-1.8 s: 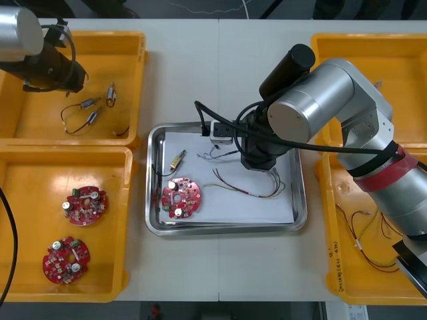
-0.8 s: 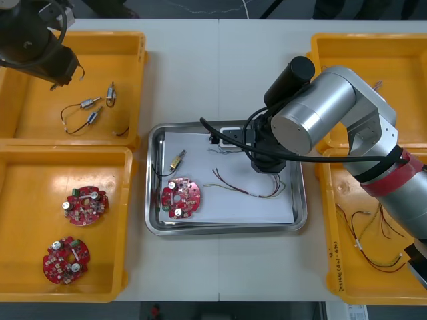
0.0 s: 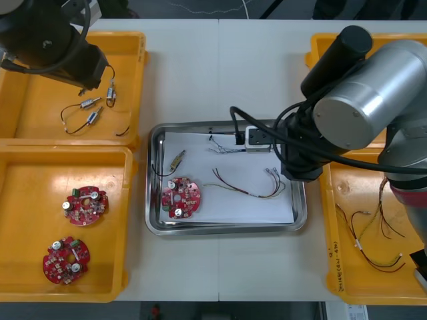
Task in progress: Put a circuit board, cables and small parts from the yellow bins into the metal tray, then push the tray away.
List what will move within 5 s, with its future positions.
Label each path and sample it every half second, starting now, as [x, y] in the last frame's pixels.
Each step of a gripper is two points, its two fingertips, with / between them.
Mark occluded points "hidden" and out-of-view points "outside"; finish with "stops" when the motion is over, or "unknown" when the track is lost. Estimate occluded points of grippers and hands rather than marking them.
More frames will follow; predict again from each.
small motor with black lead: [93, 81] [124, 104] [161, 132] [188, 149] [197, 154] [192, 155] stops
left gripper: [92, 75]/[97, 80] [124, 99]/[129, 103] [161, 127]/[166, 131] [188, 145]/[193, 149] [195, 151]/[201, 154] [190, 154]/[196, 156] [183, 151]/[203, 158] [177, 142]/[201, 152] [160, 118]/[178, 133] [131, 103]/[141, 124] [94, 103]/[99, 126]
right gripper: [283, 171]/[284, 146] [318, 159]/[327, 137] [352, 165]/[365, 143] [380, 175]/[391, 154] [395, 193]/[403, 173] [399, 207]/[408, 187] [400, 209]/[409, 188] [400, 208]/[410, 187] [396, 206]/[406, 185] [366, 193]/[378, 172] [315, 191]/[325, 169]

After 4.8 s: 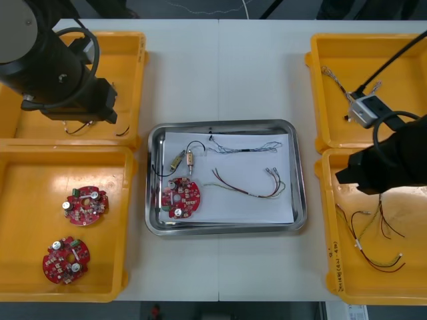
grey wire bundle: [245, 147] [245, 147] [245, 147] [245, 147] [245, 147] [245, 147] [246, 144] [246, 125] [252, 104] [252, 92] [242, 83]
small motor with black lead: [192, 157] [192, 157] [192, 157] [192, 157] [192, 157] [192, 157] [193, 153] [195, 134] [204, 111] [204, 97] [194, 90]
metal tray lined with paper: [226, 177] [226, 177] [226, 177] [226, 177] [226, 177] [226, 177] [226, 174] [227, 153] [234, 128] [233, 114] [223, 105]
left gripper: [109, 99]/[115, 123] [71, 110]/[76, 131] [41, 124]/[48, 146] [35, 138]/[42, 162] [35, 149]/[41, 171] [33, 152]/[40, 174] stops
right gripper: [338, 180]/[350, 159] [280, 208]/[289, 183] [251, 219]/[254, 194] [237, 228]/[238, 204] [228, 231]/[229, 209] [223, 230]/[225, 207] [223, 226]/[224, 203] [224, 204]/[225, 182] [229, 175]/[229, 154] [227, 159]/[227, 138] [216, 149]/[217, 129]

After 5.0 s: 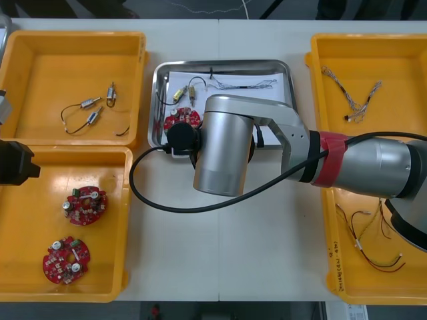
grey wire bundle: [242, 83] [244, 68] [246, 59] [246, 52] stops
small motor with black lead: [194, 90] [197, 73] [200, 61] [201, 56] stops
metal tray lined with paper: [223, 105] [225, 88] [227, 77] [228, 70] stops
right gripper: [216, 149]/[217, 129] [219, 130]/[220, 111] [221, 119]/[222, 99] [223, 112]/[224, 94] [223, 111]/[224, 92] [229, 113]/[232, 94] [239, 117]/[244, 96] [259, 117]/[267, 97] [294, 113]/[305, 93] [345, 123]/[354, 102] [398, 150]/[409, 129]

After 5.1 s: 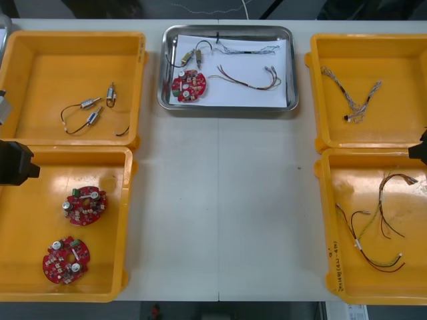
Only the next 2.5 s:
right gripper: [409, 156]/[420, 135] [418, 181]/[426, 161] [417, 193]/[426, 172] stops

